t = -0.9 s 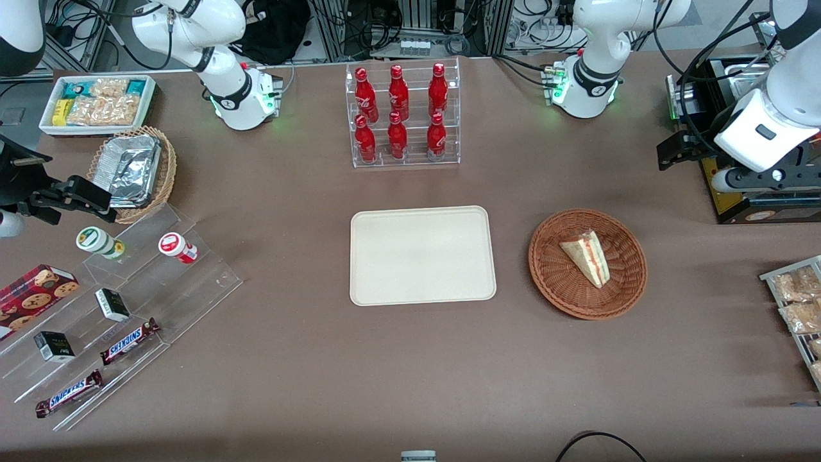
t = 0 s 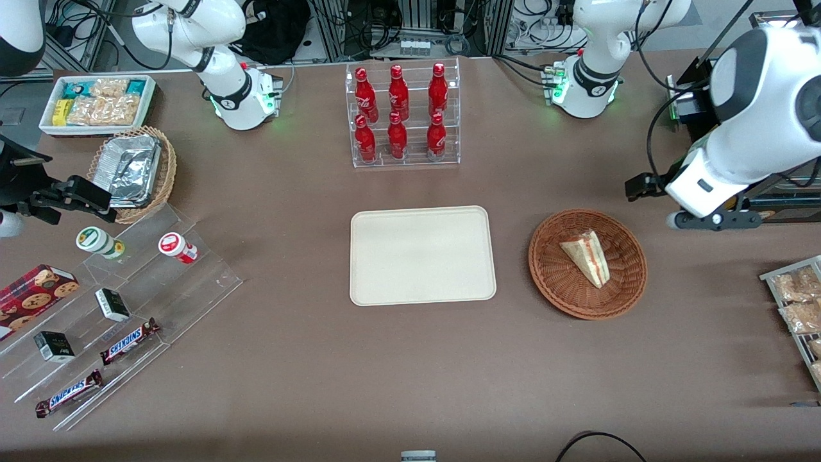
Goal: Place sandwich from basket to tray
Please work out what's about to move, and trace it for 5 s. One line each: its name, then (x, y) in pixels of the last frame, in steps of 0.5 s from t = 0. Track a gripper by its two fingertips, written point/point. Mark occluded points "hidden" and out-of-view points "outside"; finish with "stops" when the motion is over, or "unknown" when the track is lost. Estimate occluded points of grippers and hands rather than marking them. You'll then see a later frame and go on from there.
wedge sandwich: (586, 258) (586, 258) (586, 258) (586, 258) (586, 258) (586, 258) (587, 258) (590, 252) (551, 254) (497, 260) (461, 261)
gripper: (632, 197)/(678, 197) (610, 221)/(651, 220) (593, 235)/(629, 228) (578, 244)/(609, 228) (573, 249)/(601, 231) (574, 251)/(595, 237) (581, 249)/(588, 245) (587, 237)/(592, 235) (545, 237)/(550, 235) (486, 244)/(492, 243) (431, 242)/(436, 241)

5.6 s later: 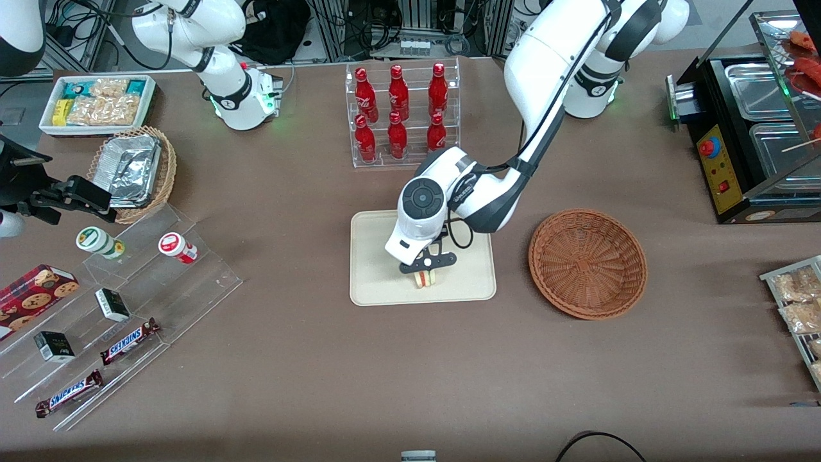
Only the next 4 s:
gripper: (417, 244)/(422, 243) (416, 246)/(421, 245) (406, 249)/(426, 245) (412, 242)/(450, 235) (468, 248)/(508, 241) (545, 245)/(588, 240) (585, 222)/(630, 218) (608, 199)/(654, 193) (630, 179)/(678, 173)

